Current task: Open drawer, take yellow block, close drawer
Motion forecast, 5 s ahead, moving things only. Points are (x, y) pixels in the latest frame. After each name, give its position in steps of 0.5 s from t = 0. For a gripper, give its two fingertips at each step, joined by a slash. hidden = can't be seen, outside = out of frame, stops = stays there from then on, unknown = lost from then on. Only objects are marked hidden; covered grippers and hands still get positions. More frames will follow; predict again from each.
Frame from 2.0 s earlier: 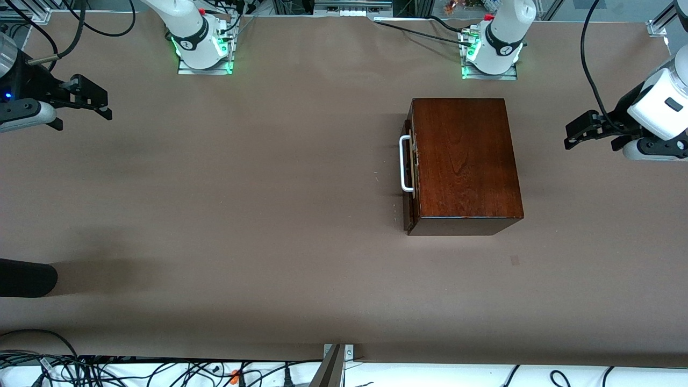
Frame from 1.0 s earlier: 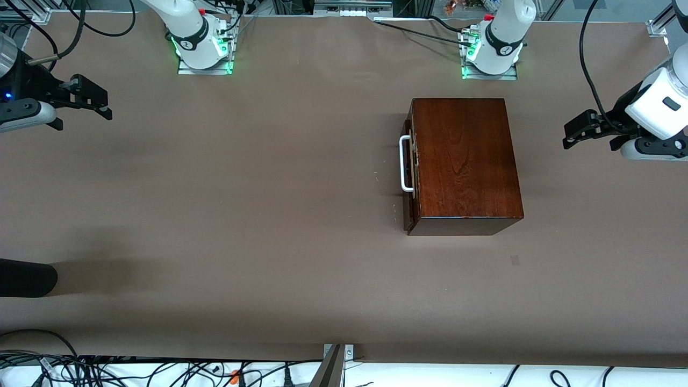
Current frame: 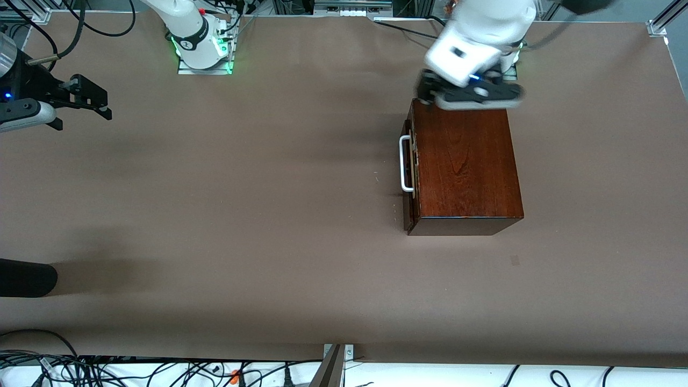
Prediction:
wooden drawer with white handle: (456, 167) (456, 167) (456, 167) (456, 167) (456, 167) (456, 167) (454, 167) (437, 167) (427, 167) (415, 167) (407, 167)
yellow block: hidden hidden hidden hidden hidden hidden hidden (412, 161) (403, 161) (390, 162) (381, 163)
robot's left gripper: (427, 107)/(470, 106) (370, 109)/(409, 106) (367, 139)/(400, 136) (370, 156)/(401, 153) (374, 162)/(403, 159) (378, 166)/(407, 163) (374, 167)/(403, 163) (356, 162)/(384, 159) (345, 162)/(374, 158) (337, 162)/(365, 159) (320, 161)/(348, 158)

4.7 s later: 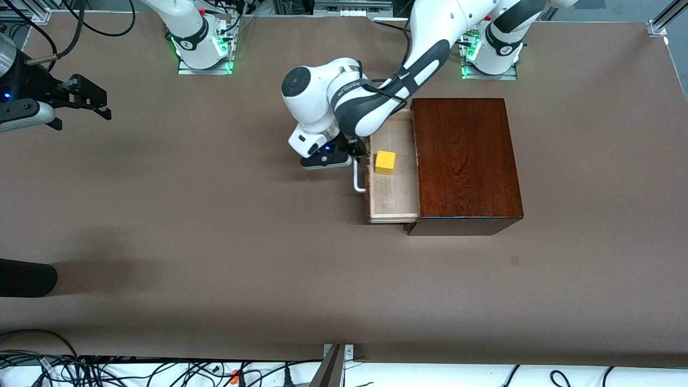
yellow block: (385, 162) (378, 163) (371, 164) stops
robot's left gripper: (329, 163)/(358, 159) (316, 162)/(345, 160) (313, 160)/(345, 157) (393, 150)/(434, 148) (524, 175)/(566, 174) (561, 175)/(604, 173) (570, 159)/(614, 162) (571, 152)/(615, 155) stops
robot's right gripper: (63, 125)/(107, 116) (62, 125)/(107, 116) (62, 125)/(107, 116) (62, 125)/(107, 116) (63, 127)/(108, 118) (65, 130)/(109, 121) (68, 135)/(112, 126) (117, 151)/(156, 136) (263, 139)/(288, 111) (355, 142)/(366, 113) (364, 154)/(372, 127)

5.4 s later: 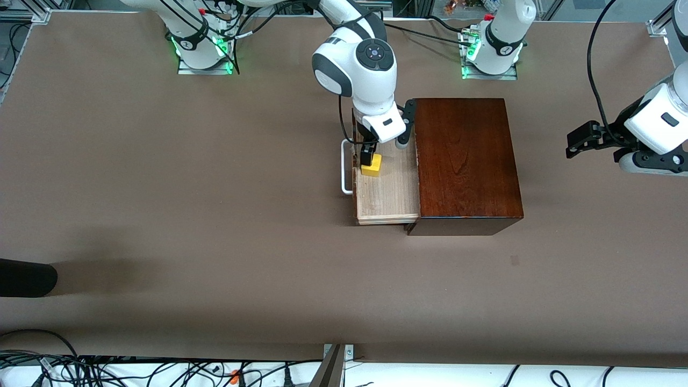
yellow block: (371, 164) (371, 164) (370, 164) (370, 164) (334, 158) (235, 173) (152, 188) (138, 194) (160, 198) (172, 210) (178, 212)
robot's left gripper: (569, 153)/(614, 157) (570, 154)/(614, 157) (570, 154)/(615, 157) (571, 154)/(615, 157) (571, 154)/(616, 157) (559, 153)/(603, 158) (508, 138)/(552, 151) (415, 98)/(451, 122) (351, 87)/(367, 118) (333, 117)/(331, 146) (337, 140)/(332, 168)
robot's right gripper: (368, 163)/(375, 137) (366, 172)/(372, 145) (366, 177)/(372, 155) (368, 174)/(371, 158) (338, 160)/(347, 143) (230, 176)/(249, 158) (122, 196)/(143, 179) (123, 192)/(144, 182) (148, 198)/(166, 192) (162, 213)/(179, 209) (168, 211)/(185, 210)

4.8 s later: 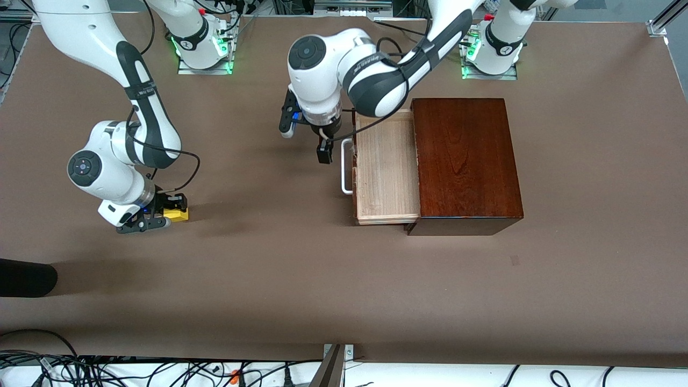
wooden drawer with white handle: (398, 167) (398, 167) (401, 167) (421, 167) (441, 167) (456, 167) stops
robot's left gripper: (334, 131)/(330, 160) (342, 146)/(337, 174) (353, 146)/(350, 175) (372, 148)/(371, 178) (392, 151)/(394, 181) (409, 152)/(414, 183) (392, 154)/(399, 183) (364, 141)/(390, 162) (412, 134)/(453, 145) (507, 146)/(555, 149) (553, 159)/(597, 162)
robot's right gripper: (165, 212)/(182, 209) (166, 214)/(185, 213) (137, 191)/(170, 188) (97, 134)/(135, 126) (80, 133)/(122, 126) (77, 137)/(120, 130) stops

